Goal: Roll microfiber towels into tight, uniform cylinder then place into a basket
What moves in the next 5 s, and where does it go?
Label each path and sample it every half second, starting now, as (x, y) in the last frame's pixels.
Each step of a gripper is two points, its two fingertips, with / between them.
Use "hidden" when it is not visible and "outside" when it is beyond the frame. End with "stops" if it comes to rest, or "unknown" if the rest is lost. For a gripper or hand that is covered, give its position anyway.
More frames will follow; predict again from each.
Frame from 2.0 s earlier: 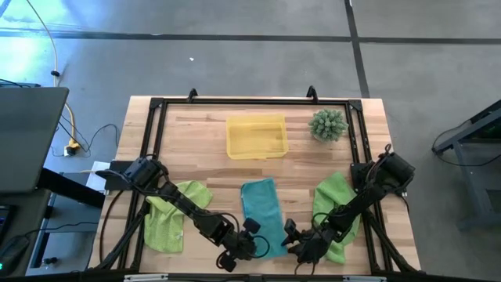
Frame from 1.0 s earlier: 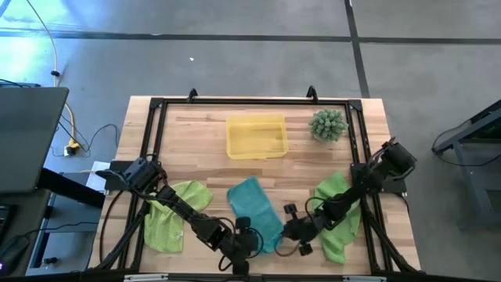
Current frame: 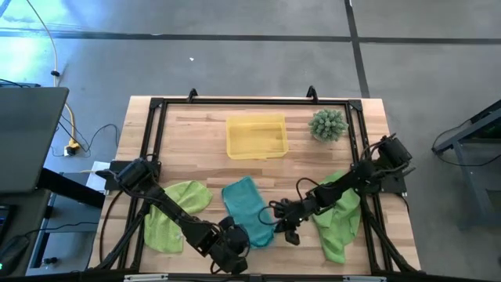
teal microfiber towel: (248, 212) (244, 207) (245, 209) (245, 211) (245, 211) (245, 211) (246, 211) (242, 211) (240, 207) stops
robot's left gripper: (248, 245)/(248, 246) (242, 242)/(242, 242) (241, 242)/(241, 242) (241, 241)/(241, 241) (241, 241)/(241, 241) (242, 239)/(242, 239) (242, 239)/(242, 239) (239, 243)/(239, 243) (233, 241)/(233, 241) (231, 237)/(233, 241) (246, 229)/(248, 234)
robot's right gripper: (274, 231)/(274, 231) (270, 220)/(270, 220) (272, 221)/(271, 215) (279, 231)/(276, 226) (279, 236)/(274, 232) (274, 240)/(269, 236) (273, 241)/(273, 241) (265, 235)/(265, 235) (263, 222)/(263, 222) (262, 218)/(262, 218) (261, 218)/(261, 218)

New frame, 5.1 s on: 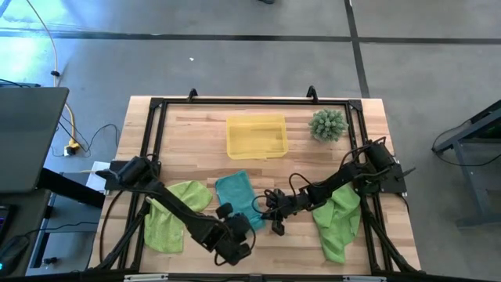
robot's left gripper: (245, 226)/(247, 231) (234, 229)/(236, 233) (233, 230)/(236, 234) (234, 230)/(236, 234) (235, 229)/(236, 233) (236, 230)/(238, 234) (237, 230)/(238, 235) (237, 230)/(239, 235) (236, 233)/(238, 237) (239, 240)/(240, 245) (241, 246)/(242, 252)
robot's right gripper: (261, 218)/(261, 218) (262, 219)/(262, 219) (265, 230)/(262, 224) (264, 231)/(261, 224) (264, 232)/(261, 225) (260, 232)/(257, 226) (266, 233)/(263, 226) (264, 231)/(260, 223) (262, 229)/(259, 221) (262, 224)/(262, 224) (265, 232)/(265, 232)

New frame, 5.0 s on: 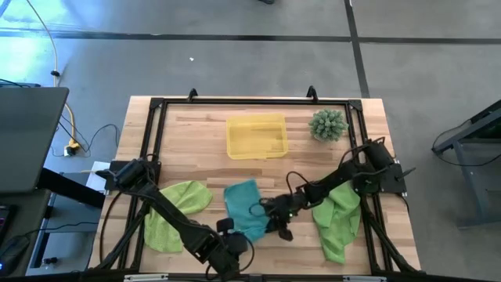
robot's left gripper: (241, 246)/(242, 252) (242, 239)/(243, 245) (240, 237)/(241, 242) (238, 236)/(238, 242) (237, 240)/(238, 240) (239, 247)/(239, 247) (237, 242)/(237, 242) stops
robot's right gripper: (265, 232)/(265, 232) (264, 223)/(265, 223) (265, 222)/(265, 222) (265, 222)/(265, 222) (266, 224)/(266, 224) (268, 229)/(268, 229) (266, 227)/(266, 225) (273, 235)/(268, 227) (265, 232)/(261, 223) (269, 227)/(265, 220) (271, 226)/(271, 225)

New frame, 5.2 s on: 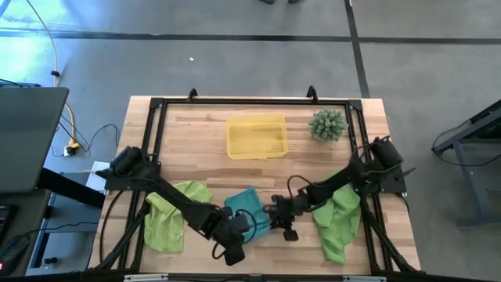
teal microfiber towel: (247, 215) (248, 211) (248, 211) (246, 211) (245, 216) (244, 224) (243, 224) (243, 224) (244, 226) (244, 227) (242, 229)
robot's left gripper: (240, 238)/(242, 243) (247, 234)/(248, 242) (242, 228)/(243, 239) (242, 233)/(243, 237) (243, 245)/(243, 245) (244, 250)/(244, 250) (240, 249)/(240, 249) (241, 248)/(241, 248) (242, 248)/(242, 248) (241, 253)/(242, 255) (238, 257)/(238, 258)
robot's right gripper: (273, 229)/(273, 229) (271, 223)/(271, 223) (270, 222)/(270, 222) (270, 223)/(270, 223) (271, 226)/(271, 226) (268, 223)/(268, 221) (271, 229)/(267, 224) (269, 237)/(262, 230) (265, 236)/(264, 234) (266, 235)/(266, 235) (265, 231)/(265, 230)

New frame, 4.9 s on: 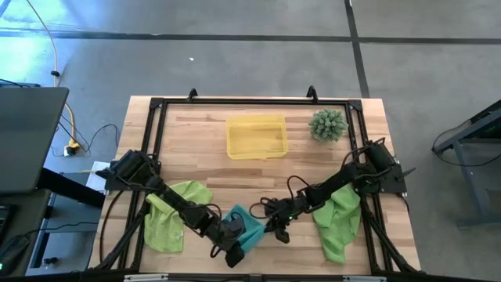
robot's left gripper: (240, 255)/(241, 256) (237, 268)/(238, 271) (249, 238)/(250, 243) (241, 242)/(244, 251) (241, 250)/(243, 254) (237, 258)/(237, 259) (237, 271)/(238, 273) (252, 238)/(254, 245) (242, 247)/(244, 254) (243, 252)/(246, 258) (238, 250)/(240, 254)

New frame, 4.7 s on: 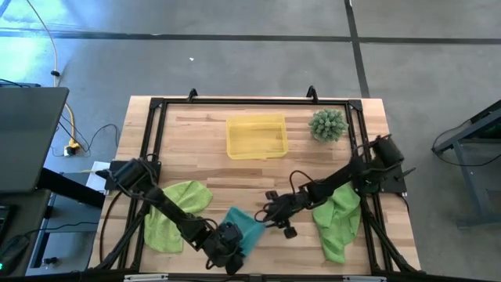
teal microfiber towel: (241, 231) (241, 231) (241, 231) (241, 229) (238, 223) (236, 220) (236, 223) (236, 226) (234, 230) (230, 236) (229, 238)
robot's left gripper: (239, 252)/(241, 256) (238, 250)/(240, 254) (239, 251)/(241, 255) (237, 255)/(237, 260) (234, 244)/(235, 249) (235, 242)/(237, 250) (233, 240)/(235, 250) (231, 246)/(231, 247) (227, 257)/(227, 257) (227, 260)/(227, 261) (228, 261)/(228, 261)
robot's right gripper: (267, 227)/(264, 221) (264, 233)/(260, 227) (263, 233)/(258, 227) (262, 228)/(261, 227) (262, 222)/(262, 222) (261, 233)/(261, 233) (261, 233)/(261, 233) (261, 235)/(260, 231) (261, 238)/(257, 233) (256, 250)/(250, 244) (250, 243)/(244, 237)

